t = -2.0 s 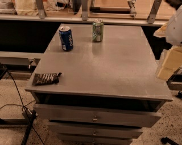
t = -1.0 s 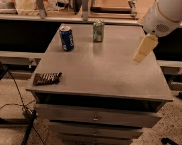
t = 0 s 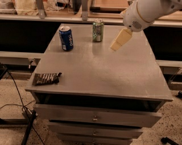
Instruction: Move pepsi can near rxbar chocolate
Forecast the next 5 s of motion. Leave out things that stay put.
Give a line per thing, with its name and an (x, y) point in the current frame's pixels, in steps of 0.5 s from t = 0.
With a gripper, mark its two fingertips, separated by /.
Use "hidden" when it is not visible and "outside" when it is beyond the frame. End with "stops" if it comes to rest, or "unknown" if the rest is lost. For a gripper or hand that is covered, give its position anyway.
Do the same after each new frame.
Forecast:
blue Pepsi can: (66, 39) (66, 39) (66, 39) (66, 39) (66, 39) (66, 39) (66, 39) (66, 39) (66, 39) (63, 39) (60, 39)
white robot gripper with yellow fingers: (111, 51)/(120, 14) (102, 53)/(116, 20) (93, 54)/(110, 25) (87, 52)/(106, 27) (81, 50)/(99, 27) (73, 49)/(89, 27) (66, 50)/(78, 27) (58, 49)/(70, 27) (54, 47)/(65, 26) (52, 43)/(61, 27) (50, 39)/(57, 28)

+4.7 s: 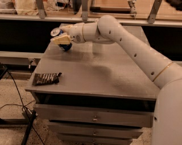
blue Pepsi can: (61, 39) (59, 39) (53, 36) (48, 34) (47, 35) (54, 44) (54, 45) (55, 47) (52, 54) (48, 57) (50, 58)
white robot gripper with yellow fingers: (51, 40)/(59, 29) (50, 39)/(57, 28) (43, 35)/(51, 24) (37, 32)/(47, 21) (36, 33)/(46, 24) (45, 41)/(55, 33) (44, 41)/(56, 33) (44, 42)/(56, 34) (42, 48)/(55, 42) (37, 52)/(50, 44) (38, 54)/(51, 46)

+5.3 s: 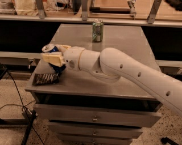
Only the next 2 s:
blue Pepsi can: (54, 59) (57, 59) stops
white robot gripper with yellow fingers: (42, 55)/(54, 46) (43, 65)/(69, 48) (52, 66)/(80, 45) (64, 63)/(89, 41) (75, 59)/(98, 36)

